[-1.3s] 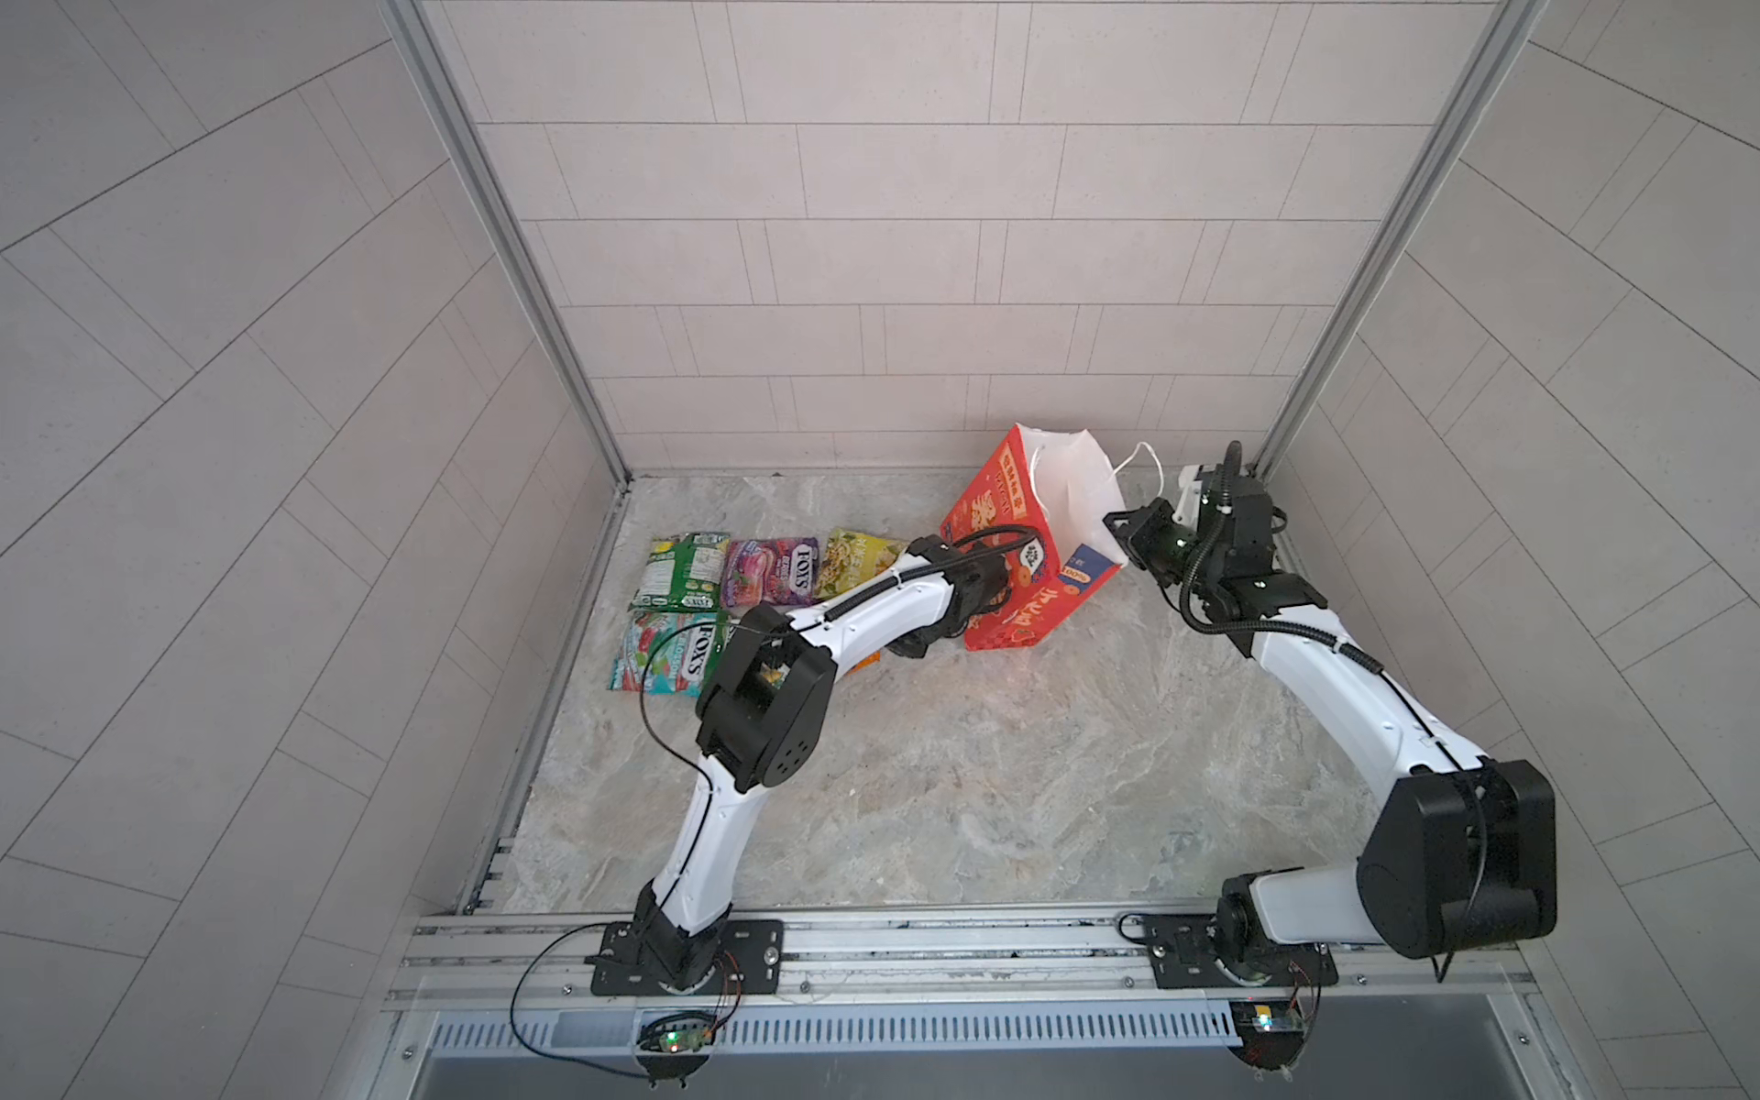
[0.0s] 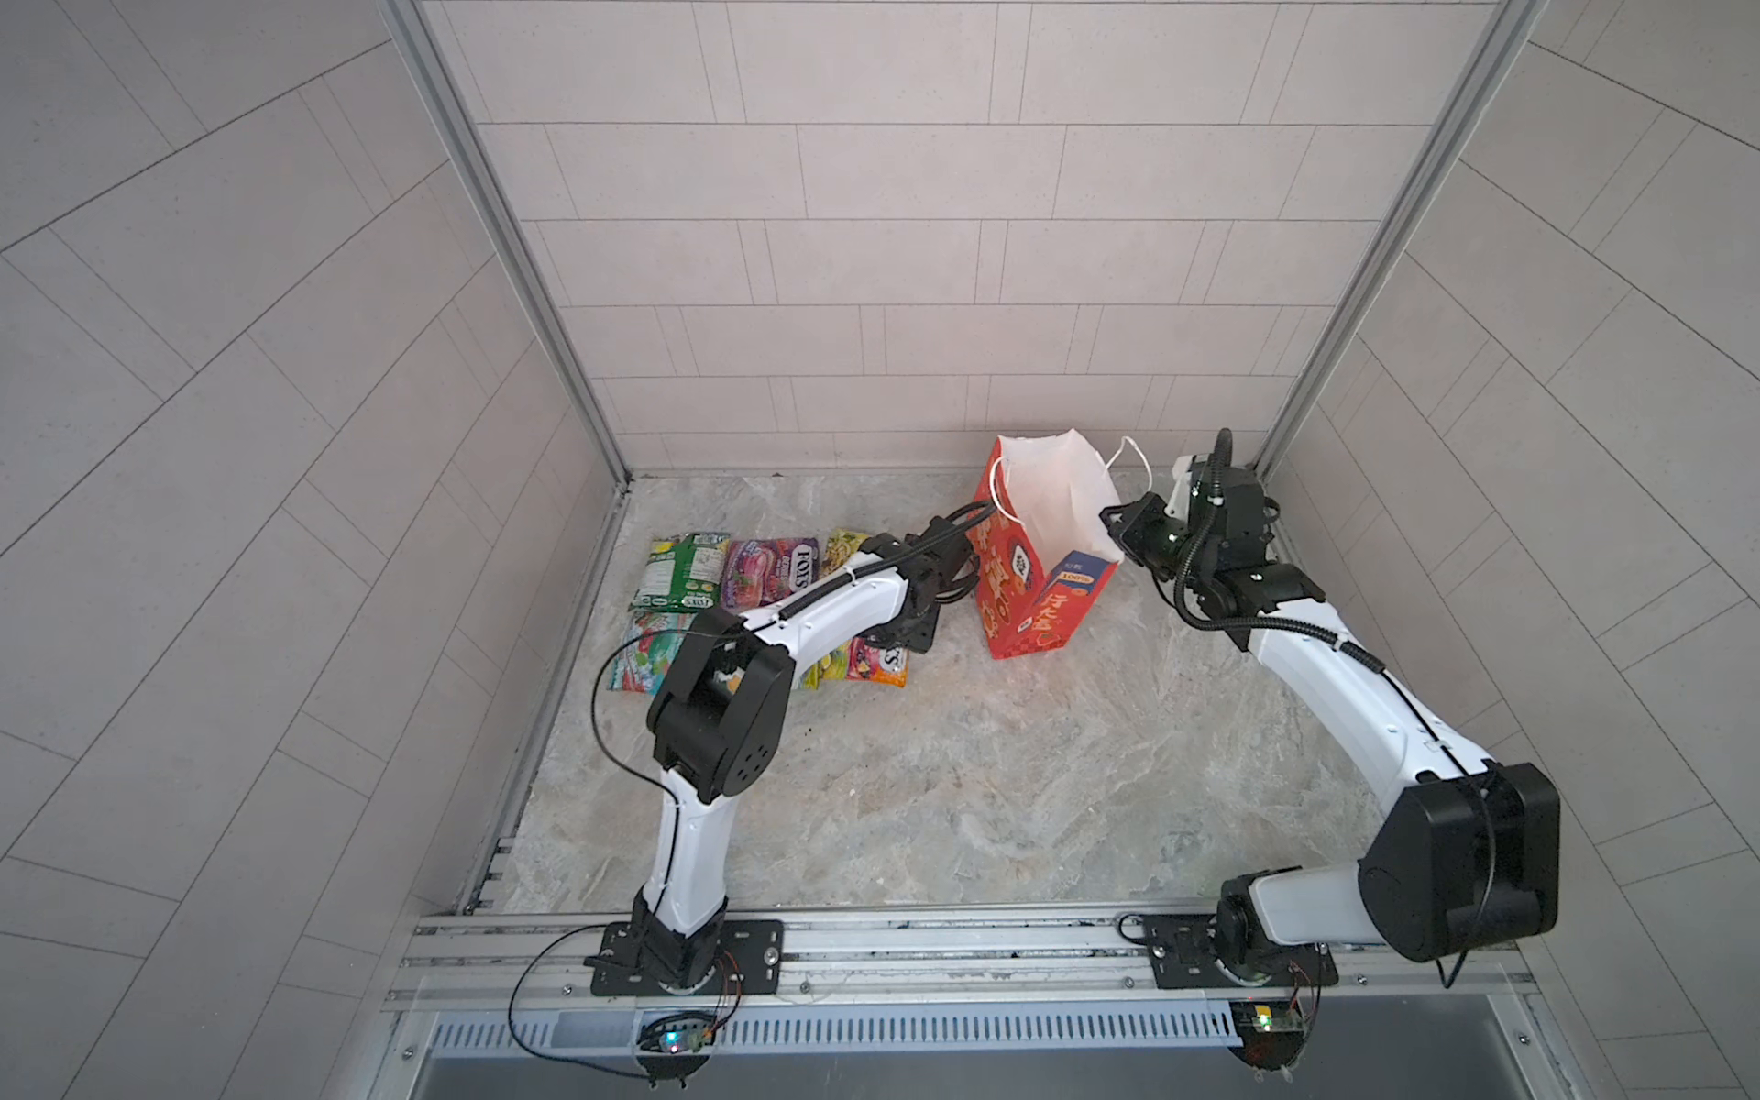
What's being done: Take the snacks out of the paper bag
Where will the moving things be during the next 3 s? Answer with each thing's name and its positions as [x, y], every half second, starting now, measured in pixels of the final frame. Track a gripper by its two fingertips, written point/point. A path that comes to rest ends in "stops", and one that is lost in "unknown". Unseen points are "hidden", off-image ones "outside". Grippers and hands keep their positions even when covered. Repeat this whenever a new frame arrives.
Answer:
left gripper: [880, 649]/[913, 652] [834, 625]/[863, 621] [752, 615]/[782, 608] [669, 630]/[711, 625] [664, 653]/[729, 648] [660, 665]/[742, 660] [658, 636]/[740, 630]
right gripper: [1100, 509]/[1105, 517] [1086, 500]/[1097, 517] [1092, 491]/[1106, 522] [1123, 510]/[1151, 550] [1145, 575]/[1210, 597] [1161, 625]/[1254, 633] [1149, 613]/[1240, 621]

